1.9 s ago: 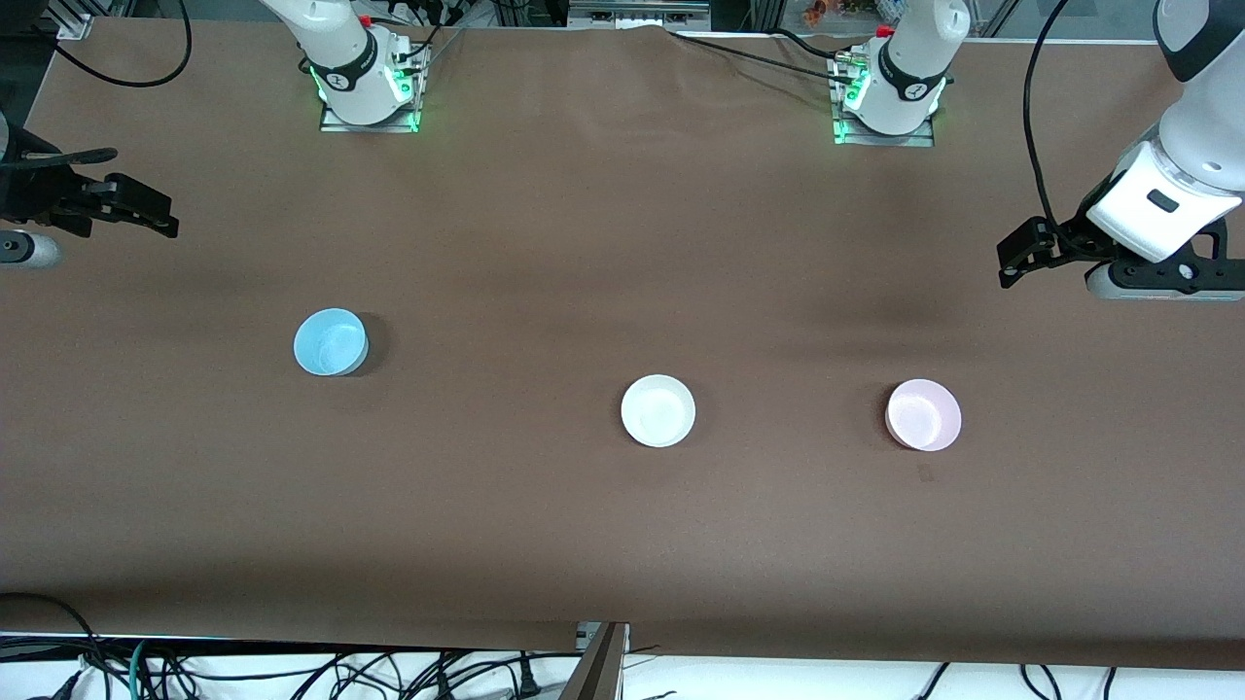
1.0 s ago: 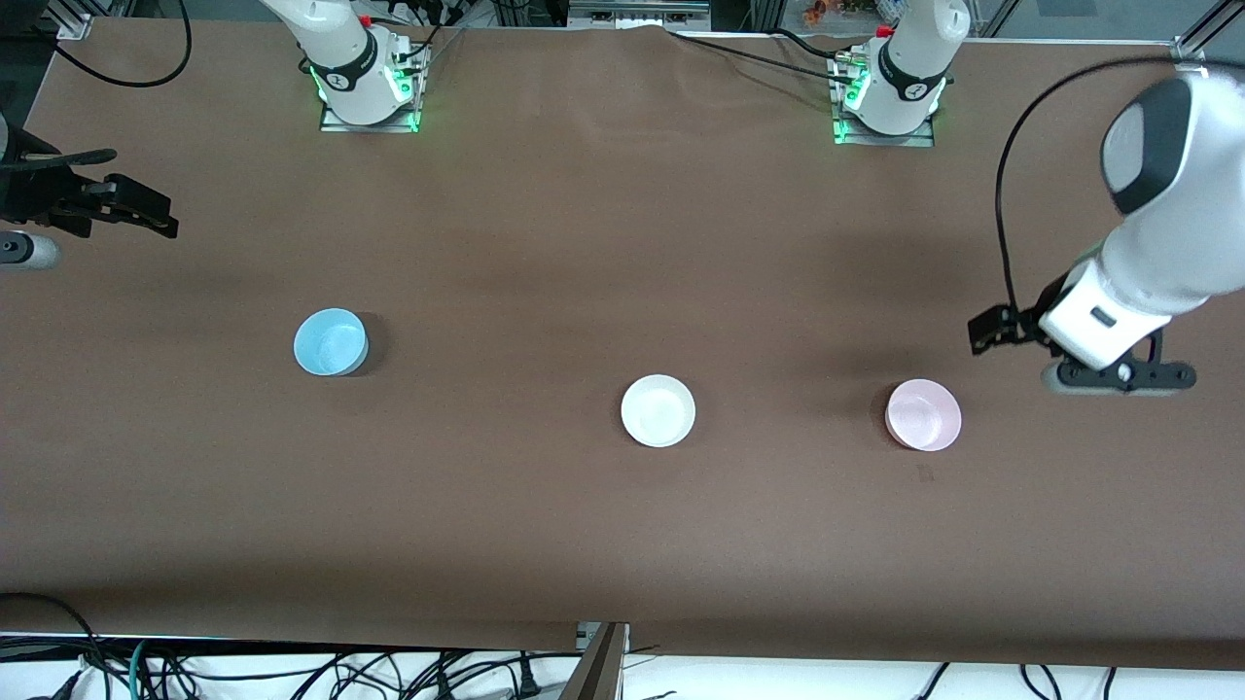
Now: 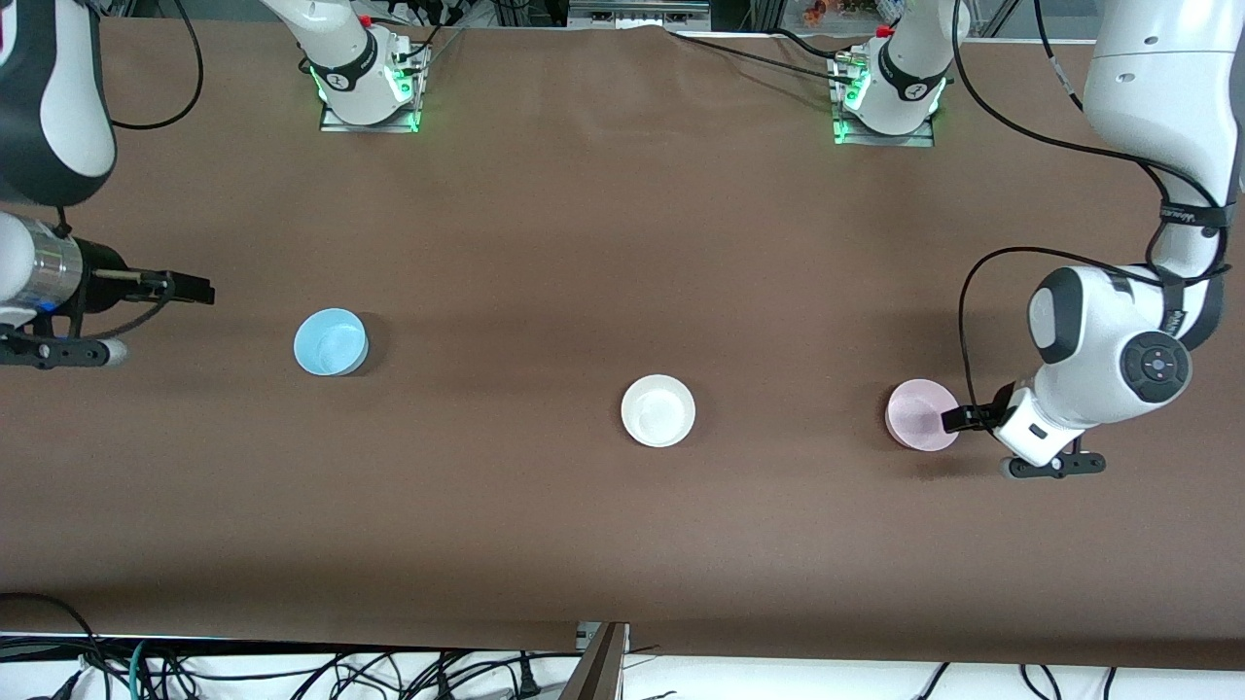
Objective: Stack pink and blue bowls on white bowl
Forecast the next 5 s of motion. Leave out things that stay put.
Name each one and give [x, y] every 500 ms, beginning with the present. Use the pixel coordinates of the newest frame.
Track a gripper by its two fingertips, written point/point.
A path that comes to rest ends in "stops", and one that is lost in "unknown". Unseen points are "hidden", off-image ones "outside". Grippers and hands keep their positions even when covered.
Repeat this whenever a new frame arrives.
pink bowl: [922, 414] [922, 414] [922, 414] [922, 414] [922, 414] [922, 414] [922, 414] [922, 414] [921, 409] [919, 401] [898, 403]
robot's left gripper: [947, 427]/[1001, 423] [930, 413]/[982, 411] [932, 404]/[973, 403] [933, 400]/[967, 399] [934, 399]/[962, 398] [937, 399]/[959, 398] [939, 399]/[957, 398] [941, 399]/[956, 399] stops
robot's right gripper: [140, 295]/[209, 298] [201, 346]/[260, 348] [232, 361]/[285, 365] [249, 359]/[299, 365] [248, 361]/[297, 367] [243, 365]/[293, 371] [264, 355]/[310, 363] [276, 346]/[318, 354] [279, 343]/[320, 348] stops

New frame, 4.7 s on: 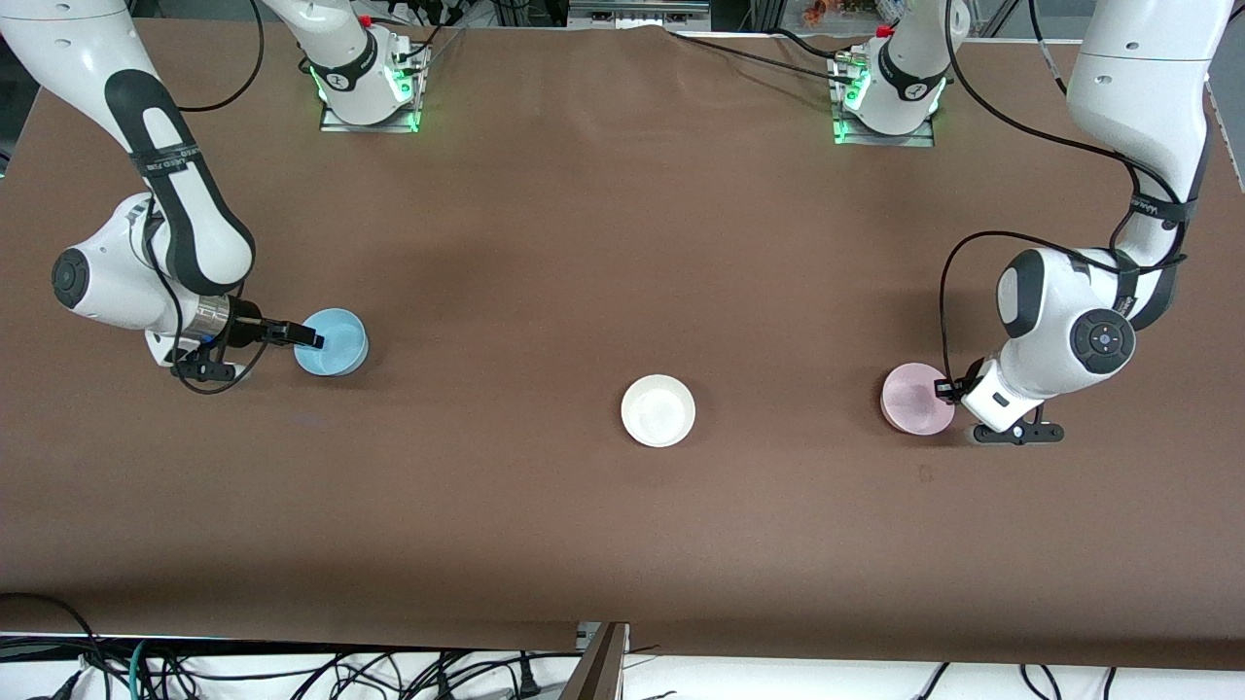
blue bowl: [331, 342] [331, 342] [331, 342] [333, 341] [346, 350] [359, 361] [377, 368] [400, 371] [419, 373] [444, 380] [478, 384]
pink bowl: [918, 399] [888, 405] [858, 412] [787, 408] [730, 405] [706, 409] [686, 401] [664, 386] [653, 391] [648, 399] [647, 403]
robot's left gripper: [949, 399]/[950, 399] [951, 403]/[952, 403] [906, 408]/[908, 408] [807, 391]/[808, 391] [749, 387]/[751, 386] [728, 388]/[730, 387] [701, 373]/[701, 371] [682, 360]/[683, 359] [672, 367]/[673, 366] [668, 373]/[669, 372] [661, 377]/[662, 376]
robot's right gripper: [281, 340]/[318, 343] [289, 340]/[313, 342] [297, 340]/[309, 341] [308, 341]/[309, 341] [314, 352]/[315, 352] [334, 364]/[335, 364] [346, 368]/[347, 368] [380, 371]/[381, 371] [388, 370]/[389, 371] [424, 377]/[425, 377] [433, 376]/[434, 377]

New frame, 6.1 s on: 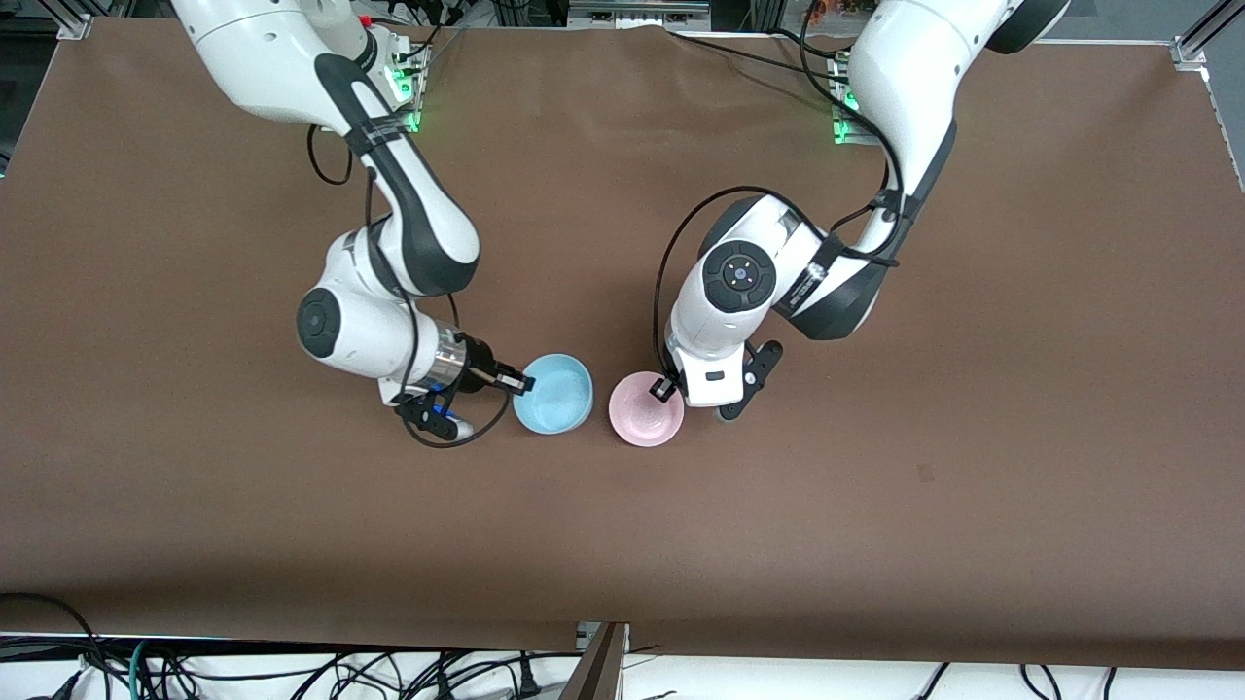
blue bowl: [552, 393] [597, 403] [631, 405] [648, 401] [648, 401] [646, 399] [644, 398] [642, 397] [643, 399] stops
robot's left gripper: [667, 384]/[676, 374] [707, 344]/[718, 333] [834, 303]/[850, 293] [949, 272]/[973, 265] [967, 259]/[996, 254] [953, 247]/[988, 241] [944, 240]/[984, 233] [943, 235]/[991, 226] [937, 235]/[998, 224] [924, 233]/[996, 221] [931, 235]/[1002, 232]
robot's right gripper: [527, 384]/[528, 385] [575, 394]/[577, 394] [611, 397]/[612, 397] [622, 391]/[623, 392] [621, 391]/[622, 392] [618, 391]/[620, 391] [618, 390]/[619, 391] [616, 390]/[617, 391] [615, 390]/[616, 391] [581, 382]/[614, 394] [419, 368]/[478, 371]

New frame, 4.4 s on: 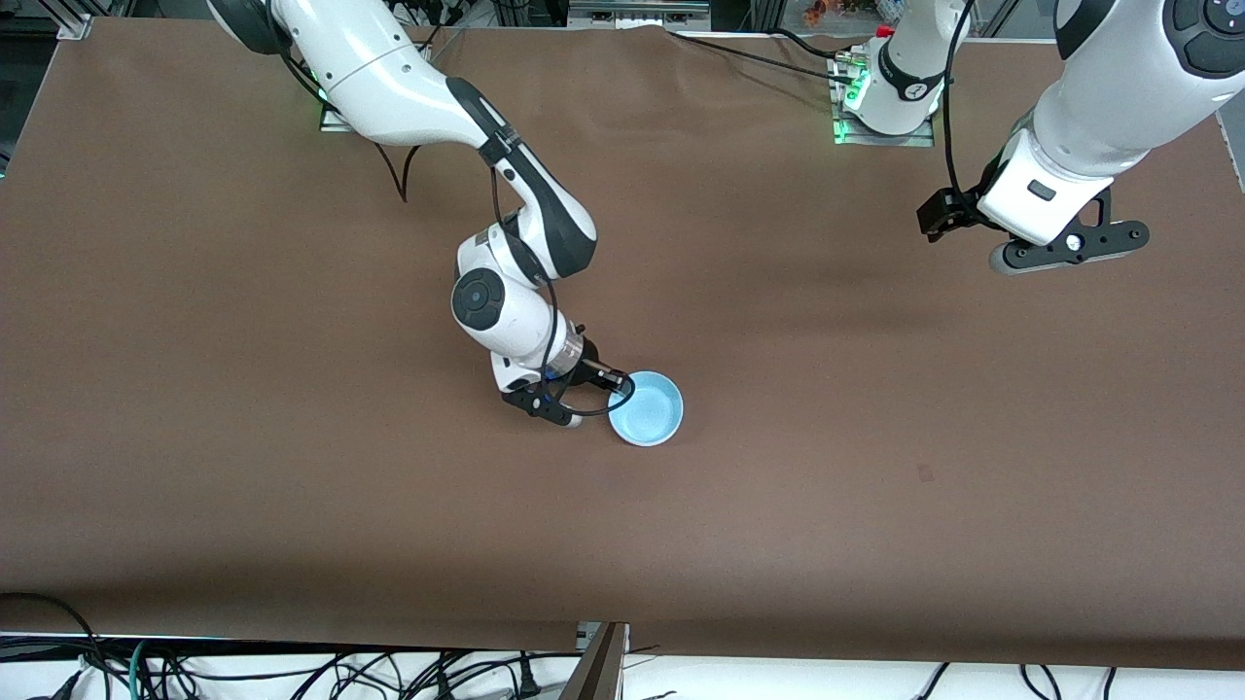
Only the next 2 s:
robot's left gripper: [931, 235]/[1002, 222] [923, 233]/[995, 229] [945, 249]/[1019, 247] [943, 269]/[1017, 269] [948, 274]/[1022, 273]
robot's right gripper: [599, 383]/[623, 392] [467, 372]/[523, 381] [284, 332]/[349, 327] [138, 266]/[216, 260] [119, 215]/[198, 213]

